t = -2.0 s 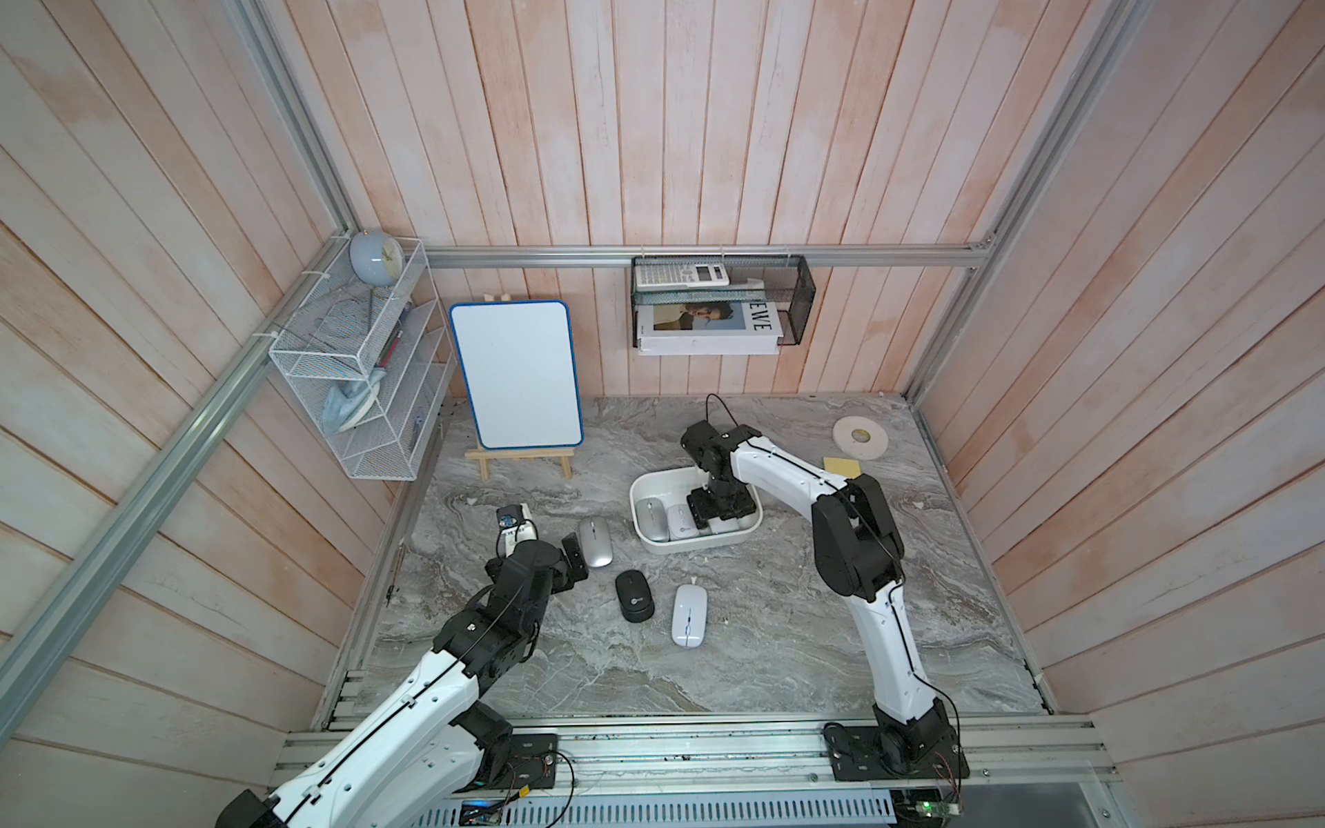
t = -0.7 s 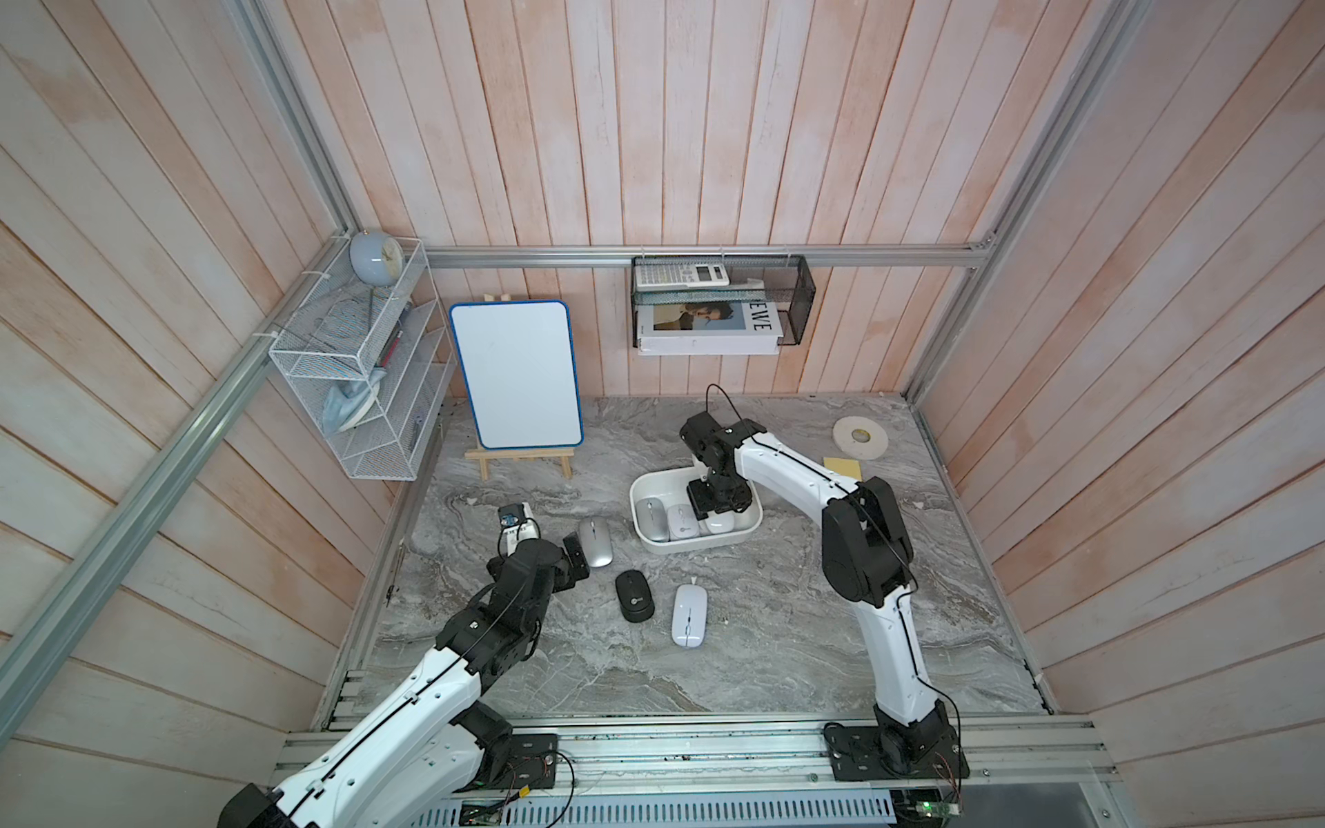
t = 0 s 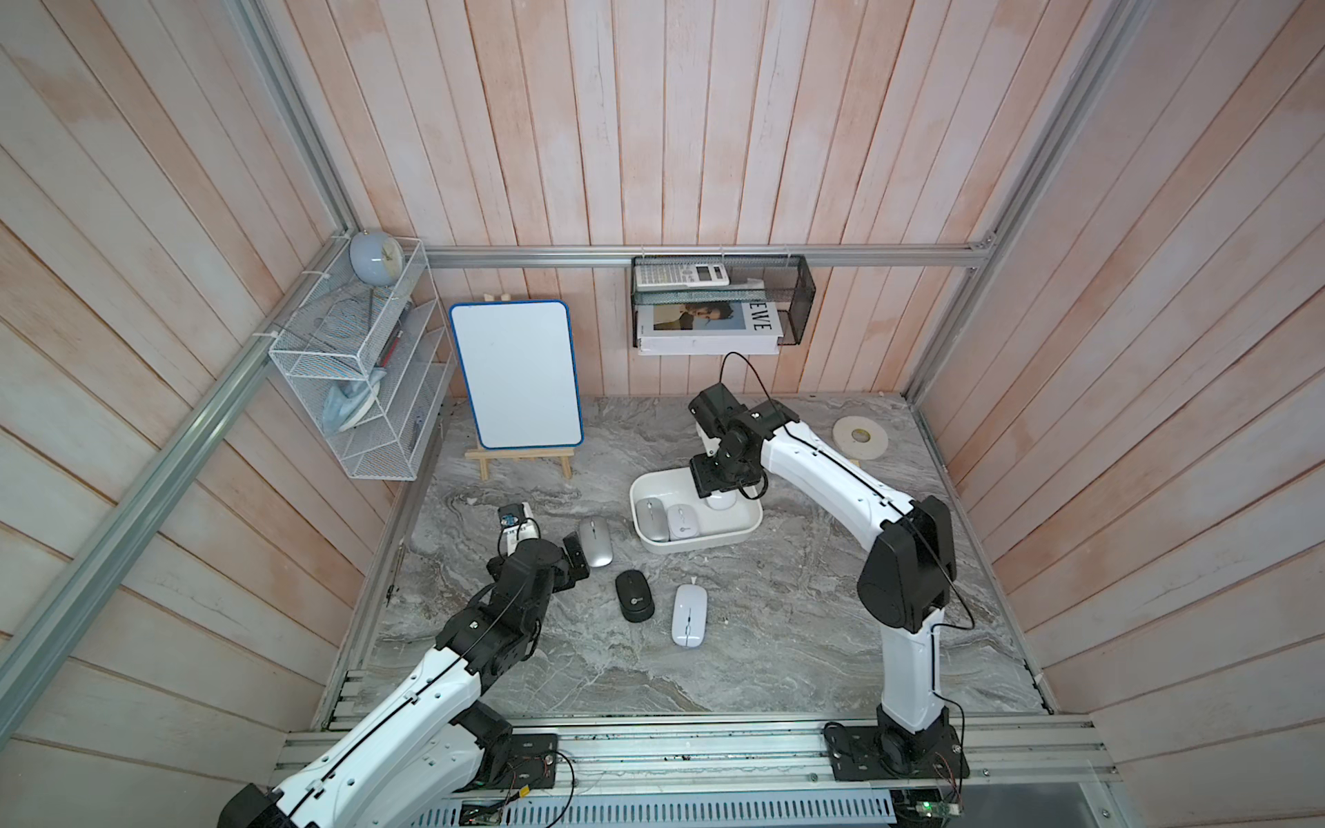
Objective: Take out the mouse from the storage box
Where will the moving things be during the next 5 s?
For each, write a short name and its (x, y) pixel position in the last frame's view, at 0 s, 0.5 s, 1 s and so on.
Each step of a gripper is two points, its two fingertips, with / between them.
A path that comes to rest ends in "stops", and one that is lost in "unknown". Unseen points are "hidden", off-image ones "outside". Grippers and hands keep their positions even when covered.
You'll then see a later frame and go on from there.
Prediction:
white mouse: (718, 484) (738, 523) (754, 580) (747, 601) stops
robot's right gripper: (698, 489)/(728, 481) (718, 527)/(751, 520) (734, 580)/(768, 576) (728, 604)/(761, 603) (725, 611)/(758, 609) (725, 614)/(758, 611) (724, 609)/(764, 605) (733, 563)/(780, 559) (701, 509)/(749, 504) (667, 515)/(710, 505) (667, 532)/(709, 522)

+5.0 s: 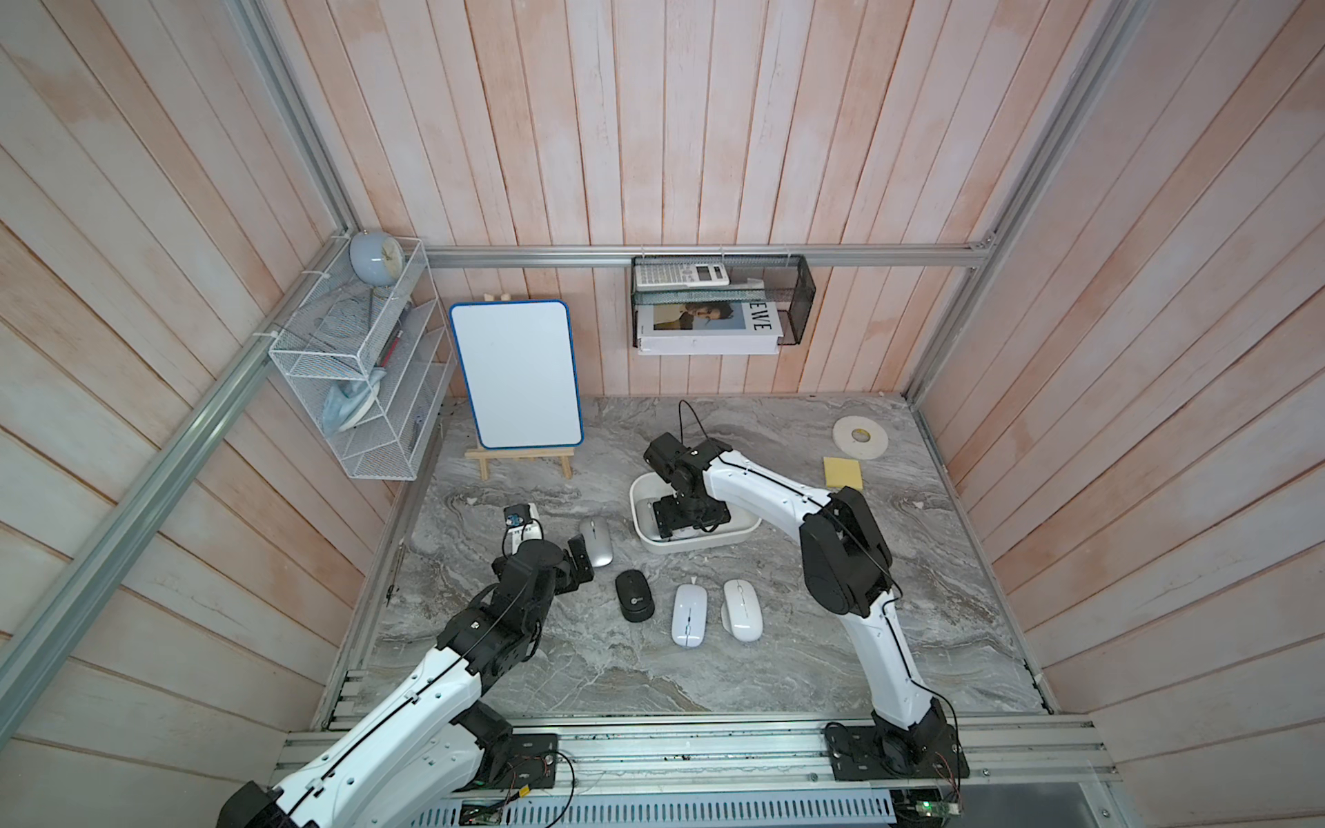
small pale lilac mouse: (681, 520) (698, 517) (697, 517) (696, 515) (696, 508) (698, 500) (701, 491) (733, 488) (764, 532) (786, 580) (781, 584)
robot's right gripper: (667, 532)/(709, 522) (683, 528)/(723, 520) (680, 531)/(720, 523) (679, 526)/(709, 521) (680, 510)/(708, 506) (679, 510)/(709, 504) (684, 501)/(713, 496) (708, 479)/(740, 474) (759, 557)/(792, 550) (767, 583)/(799, 579) (764, 587)/(795, 584)

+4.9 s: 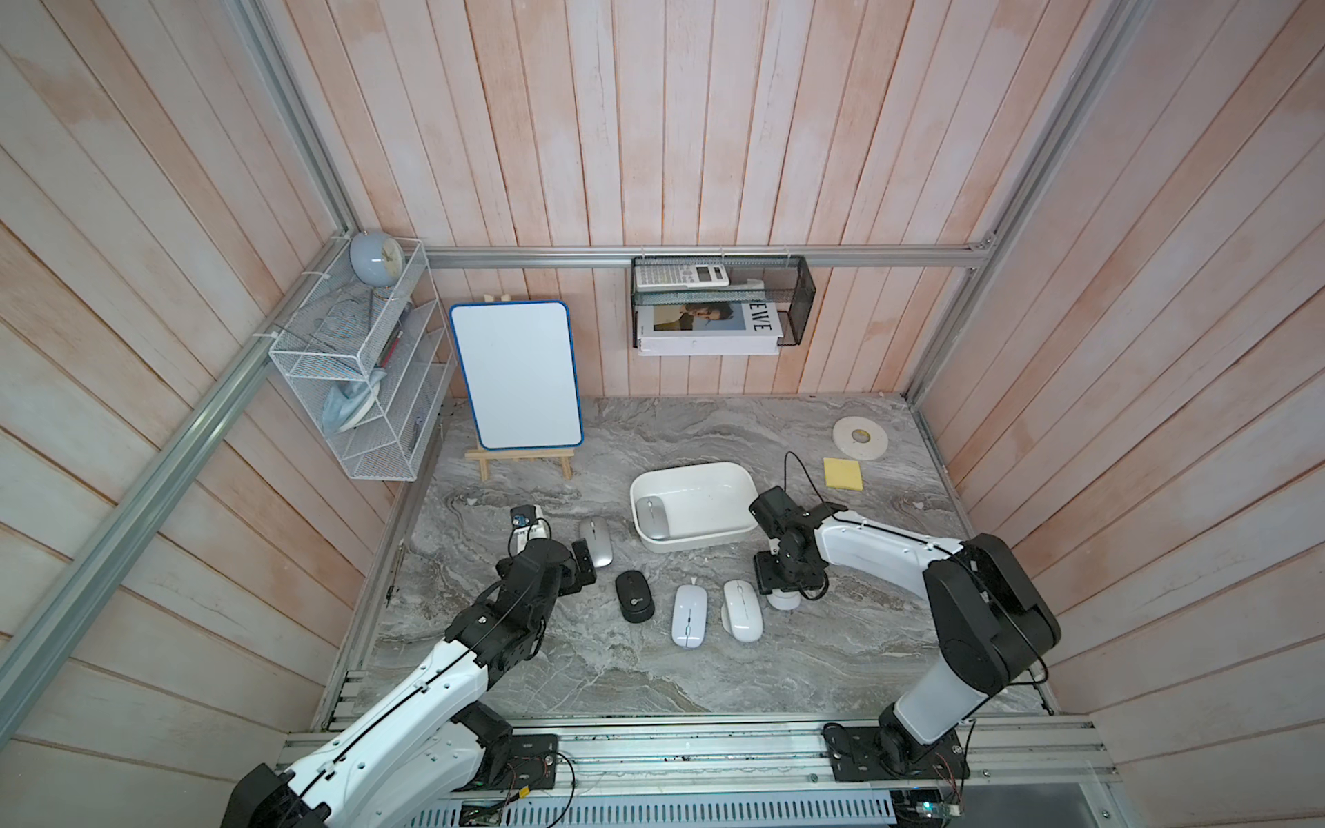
silver mouse: (652, 517) (652, 517) (652, 517) (652, 517) (652, 517) (653, 517) (659, 517) (663, 517) (665, 517) (677, 510) (709, 505)
robot's right gripper: (763, 586)/(795, 583) (762, 584)/(801, 582) (770, 556)/(813, 553) (726, 505)/(771, 503) (659, 501)/(699, 497) (639, 513)/(677, 507) (652, 517)/(690, 512) (638, 513)/(676, 504) (648, 521)/(681, 511) (656, 517)/(683, 509) (677, 488)/(707, 480)

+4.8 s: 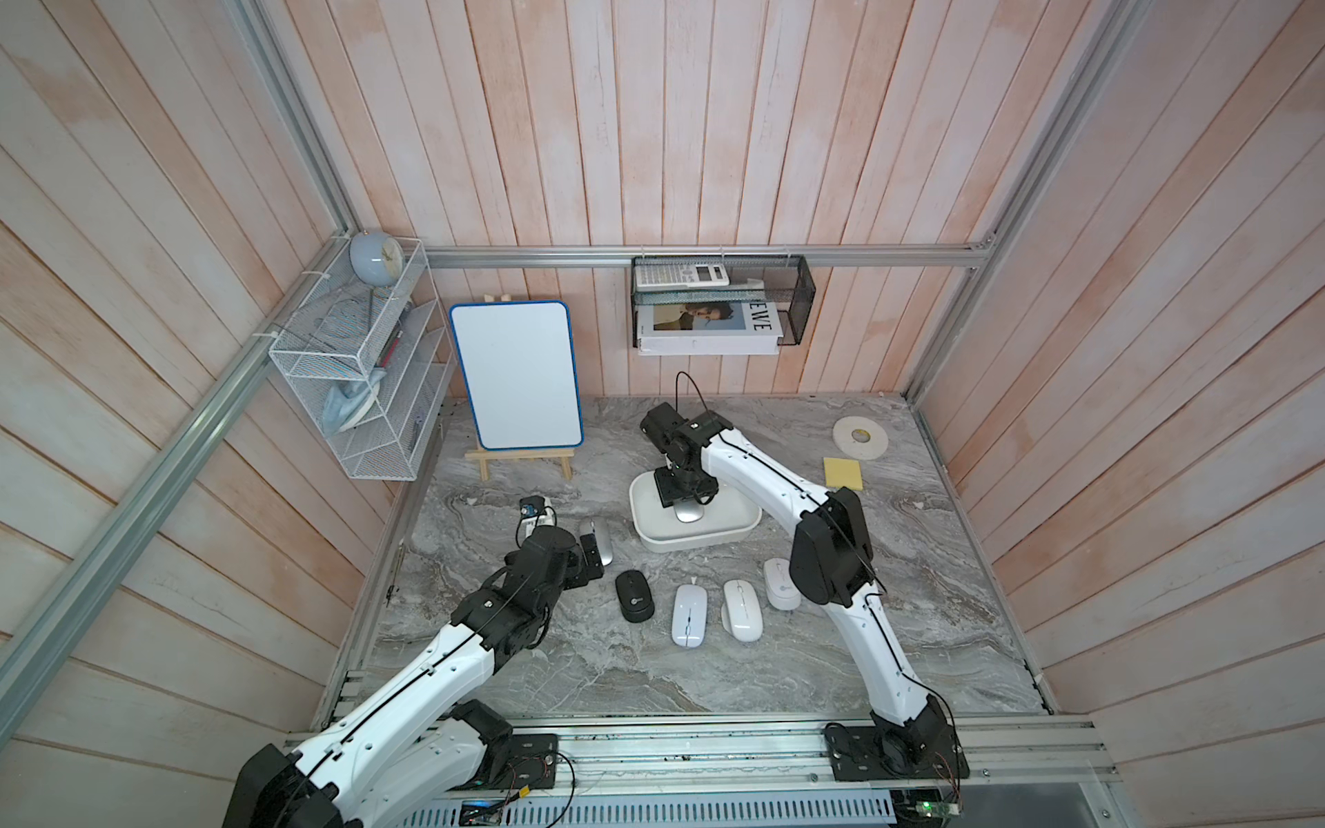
silver mouse: (685, 501) (746, 512) (806, 524) (821, 529) (807, 513) (798, 514) stops
robot's left gripper: (541, 551)/(594, 540) (540, 550)/(592, 539) (536, 550)/(588, 539) (533, 549)/(586, 538) (531, 546)/(584, 535) (533, 546)/(586, 535) (533, 545)/(586, 535) (531, 543)/(584, 532) (495, 536)/(550, 515) (451, 503)/(503, 479) (464, 529)/(514, 514)
robot's right gripper: (667, 501)/(695, 493) (704, 487)/(735, 480) (788, 512)/(823, 512) (806, 526)/(839, 531) (789, 499)/(819, 504) (782, 510)/(810, 515) (779, 515)/(812, 521) (777, 506)/(816, 510) (792, 523)/(844, 525) (863, 469)/(921, 488) (855, 508)/(909, 518)

